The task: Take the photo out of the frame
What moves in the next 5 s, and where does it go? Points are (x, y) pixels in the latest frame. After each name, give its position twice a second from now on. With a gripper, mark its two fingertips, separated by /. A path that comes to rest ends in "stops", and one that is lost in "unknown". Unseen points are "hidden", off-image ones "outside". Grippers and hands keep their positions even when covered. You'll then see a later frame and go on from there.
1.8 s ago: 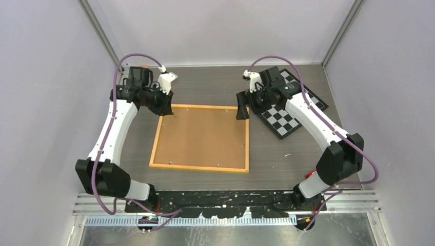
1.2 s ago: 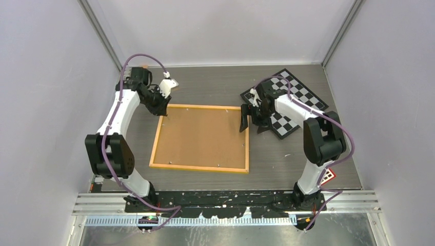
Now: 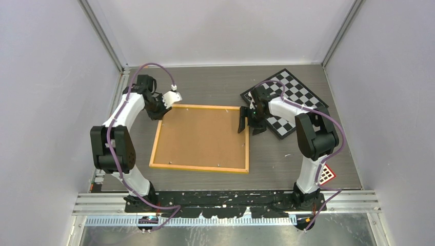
small orange-handled screwdriver: hidden hidden hidden (166, 122) (168, 122) (167, 126) (168, 130) (169, 131) (170, 128) stops
robot's left gripper: (160, 115)/(161, 118) (160, 117)/(161, 120) (162, 119)/(163, 122) (165, 119)/(167, 122) (167, 116)/(169, 118) (166, 126)/(168, 127) (166, 129)/(168, 130) (167, 129)/(169, 131) (167, 126)/(170, 127) (166, 126)/(169, 127) (164, 125)/(167, 127)
robot's right gripper: (239, 132)/(252, 134) (239, 132)/(252, 134) (239, 132)/(252, 134) (239, 132)/(252, 134) (242, 133)/(249, 133) (237, 114)/(239, 113) (227, 104)/(229, 102) (227, 97)/(240, 88) (238, 131)/(256, 130) (237, 134)/(254, 136) (244, 127)/(248, 128)

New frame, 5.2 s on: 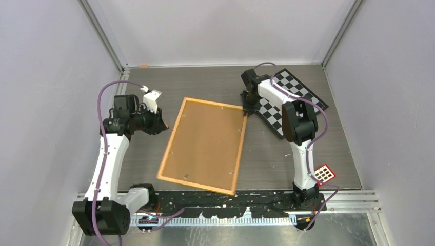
wooden picture frame with brown backing: (206, 145) (215, 143) (215, 143) (215, 143) (213, 140) (209, 127) (208, 121) stops
small orange-handled screwdriver: (166, 126) (167, 130) (170, 145) (172, 149) (173, 145) (173, 138) hidden hidden hidden hidden hidden
robot's left gripper: (163, 126)/(166, 127) (163, 128)/(166, 130) (167, 142)/(169, 145) (171, 148)/(172, 151) (172, 144)/(174, 146) (174, 137)/(175, 139) (175, 124)/(177, 126) (174, 125)/(176, 128) (175, 129)/(176, 132) (176, 122)/(177, 124) (175, 126)/(176, 129)
robot's right gripper: (247, 116)/(248, 116) (240, 105)/(246, 105) (240, 115)/(256, 114) (247, 140)/(259, 138) (248, 137)/(250, 137) (241, 119)/(243, 119) stops

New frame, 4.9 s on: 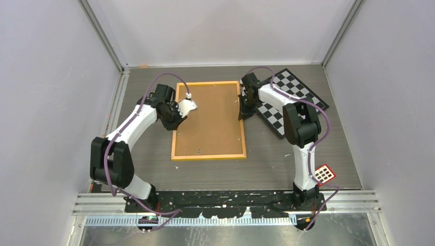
small orange-handled screwdriver: hidden hidden hidden hidden (183, 140) (186, 122) (191, 111) (194, 113) (198, 120) (201, 126) (178, 131)
robot's left gripper: (175, 125)/(176, 128) (176, 127)/(177, 130) (176, 127)/(178, 130) (181, 127)/(183, 129) (186, 135)/(188, 136) (187, 114)/(189, 114) (192, 104)/(194, 103) (191, 113)/(196, 112) (195, 123)/(200, 122) (197, 123)/(198, 123) (175, 129)/(177, 128)
robot's right gripper: (241, 120)/(242, 120) (241, 120)/(242, 120) (241, 120)/(243, 120) (241, 120)/(242, 120) (241, 120)/(243, 120) (227, 115)/(240, 112) (196, 125)/(201, 119) (201, 125)/(201, 125) (204, 131)/(204, 131) (205, 133)/(205, 131) (224, 120)/(238, 114)

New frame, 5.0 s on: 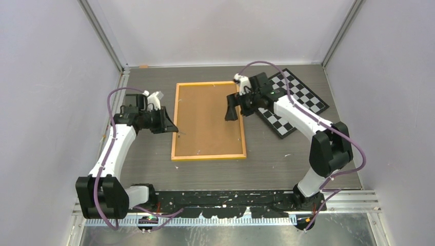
robot's left gripper: (174, 130)/(177, 129) (168, 133)/(170, 132) (172, 132)/(175, 132) (173, 130)/(175, 130) (174, 131)/(177, 131) (179, 130)/(182, 131) (176, 127)/(178, 127) (173, 130)/(176, 130) (174, 130)/(177, 131) (178, 131)/(181, 131) (184, 128)/(186, 128)
robot's right gripper: (226, 119)/(240, 114) (235, 128)/(248, 130) (237, 130)/(249, 131) stops

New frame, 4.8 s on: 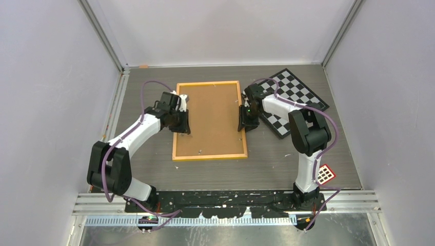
wooden picture frame with brown backing: (209, 121) (209, 121) (207, 129) (207, 135) stops
small orange-handled screwdriver: (188, 133) (174, 118) (165, 114) (163, 120) (164, 124) (166, 125) (169, 128) (168, 130) (168, 129) (169, 125) (172, 116)
robot's left gripper: (186, 131)/(189, 131) (171, 117)/(174, 117) (163, 110)/(166, 111) (160, 120)/(163, 121) (162, 123)/(165, 124) (162, 123)/(165, 124) (168, 126)/(170, 127) (167, 128)/(169, 130) (166, 125)/(169, 127) (167, 123)/(169, 124) (172, 102)/(174, 104)

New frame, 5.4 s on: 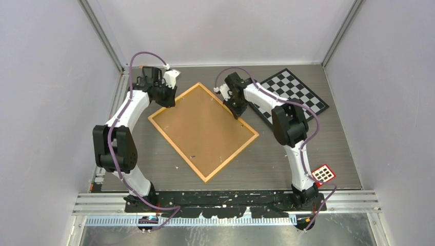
wooden picture frame with brown backing: (203, 129) (198, 123) (198, 123) (198, 123) (202, 131) (207, 143) stops
small orange-handled screwdriver: (173, 106) (169, 108) (165, 107) (165, 110) (165, 114) (166, 119) (164, 128) (165, 138) (165, 142) (166, 143) (171, 140)
robot's left gripper: (172, 103)/(175, 104) (166, 104)/(169, 105) (164, 102)/(167, 103) (164, 107)/(166, 108) (162, 109)/(165, 110) (165, 114)/(167, 116) (164, 129)/(166, 131) (164, 135)/(166, 137) (166, 140)/(167, 142) (166, 140)/(167, 142) (172, 137)/(173, 139)
robot's right gripper: (236, 117)/(238, 116) (219, 99)/(234, 90) (237, 117)/(254, 120) (237, 130)/(253, 134) (241, 128)/(244, 128) (249, 121)/(251, 121) (249, 121)/(251, 121) (250, 121)/(251, 121) (250, 121)/(251, 121) (243, 123)/(255, 124) (246, 135)/(257, 135)

